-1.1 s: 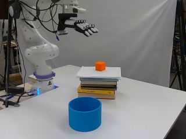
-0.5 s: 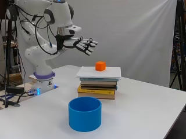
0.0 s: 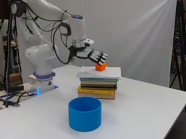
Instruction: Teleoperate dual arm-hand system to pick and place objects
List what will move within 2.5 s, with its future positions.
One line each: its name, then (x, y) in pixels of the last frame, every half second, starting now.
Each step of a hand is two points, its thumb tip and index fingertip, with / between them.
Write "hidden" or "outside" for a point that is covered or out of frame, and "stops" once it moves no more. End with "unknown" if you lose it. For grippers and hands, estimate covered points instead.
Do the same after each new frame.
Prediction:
orange cube: (101, 66) (102, 57) (103, 47) (96, 78) (83, 106) (85, 114)
five-fingered robot hand: (99, 59)/(107, 56) (100, 52)/(108, 50) (101, 45)/(108, 44) (96, 75)/(105, 78) (86, 78)/(94, 82) (93, 63)/(104, 65)

